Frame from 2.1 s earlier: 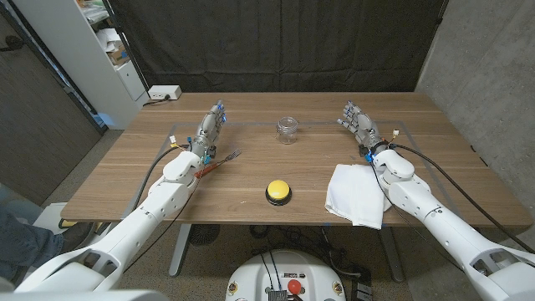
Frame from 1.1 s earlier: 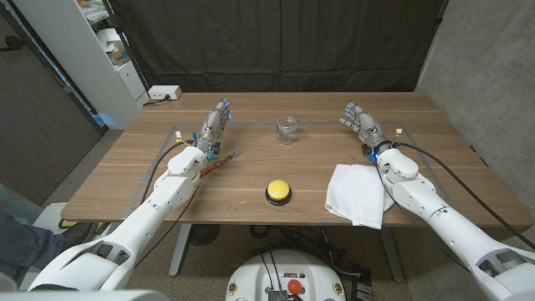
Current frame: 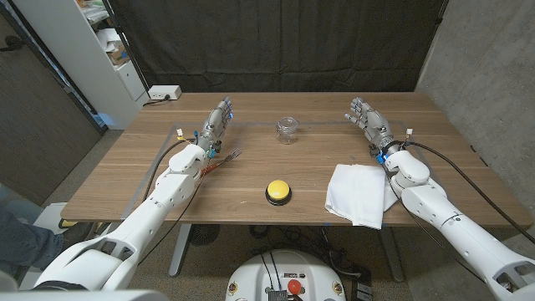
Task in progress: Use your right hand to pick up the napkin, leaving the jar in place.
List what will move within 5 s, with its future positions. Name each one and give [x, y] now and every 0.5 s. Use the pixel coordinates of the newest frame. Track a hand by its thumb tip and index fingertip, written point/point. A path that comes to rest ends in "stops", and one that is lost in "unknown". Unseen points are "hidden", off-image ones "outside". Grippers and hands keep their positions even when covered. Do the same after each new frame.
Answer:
right robot hand: [345, 115]/[357, 99] [348, 115]/[358, 99] [349, 115]/[359, 98] [354, 117]/[363, 100] [355, 119]/[364, 102] [356, 121]/[365, 104] [358, 123]/[366, 106] [360, 125]/[367, 109] [361, 129]/[368, 112] stops

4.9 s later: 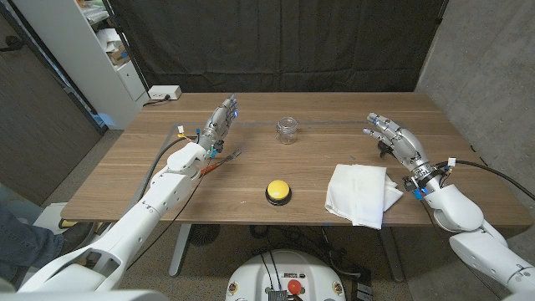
right robot hand: [364, 131]/[370, 115] [364, 131]/[369, 115] [363, 131]/[368, 115] [365, 133]/[367, 117] [366, 135]/[365, 118] [367, 138]/[364, 119] [365, 143]/[361, 121] [363, 149]/[359, 124] [362, 154]/[357, 126] [361, 162]/[355, 133] [361, 167]/[354, 139]

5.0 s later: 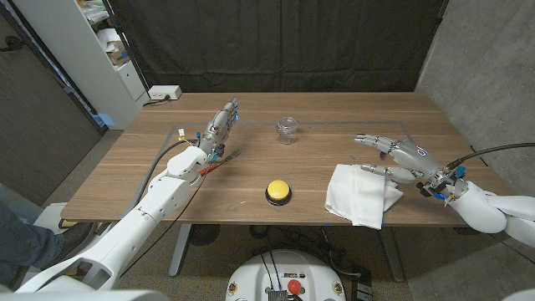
right robot hand: [361, 167]/[354, 139] [363, 172]/[355, 144] [364, 179]/[356, 152] [364, 185]/[354, 158] [364, 190]/[353, 163] [366, 195]/[354, 168] [367, 198]/[355, 170] [369, 202]/[356, 173] [370, 205]/[356, 175] [368, 205]/[355, 177] [365, 204]/[353, 177]

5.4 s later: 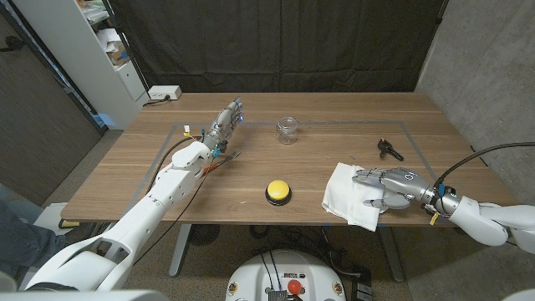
white cloth napkin: [357, 195] [356, 194] [355, 193] [354, 192] [354, 190] [353, 188] [353, 186] [353, 182] [355, 178] [356, 174] [357, 170]
right robot hand: [364, 202]/[352, 178] [361, 198]/[351, 179] [359, 193]/[350, 180] [357, 190]/[350, 181] [358, 185]/[351, 178] [359, 180]/[351, 174] [361, 176]/[352, 171] [363, 172]/[354, 167] [366, 168]/[357, 163] [367, 163]/[360, 158] [369, 158]/[361, 153]

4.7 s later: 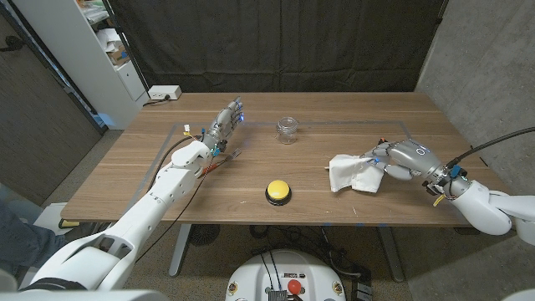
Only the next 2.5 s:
white cloth napkin: [356, 173] [357, 168] [359, 162] [361, 155] [363, 146] [365, 141]
right robot hand: [368, 161]/[360, 156] [370, 155]/[362, 151] [372, 150]/[364, 145] [375, 142]/[366, 137] [378, 133]/[369, 128] [381, 128]/[372, 123]

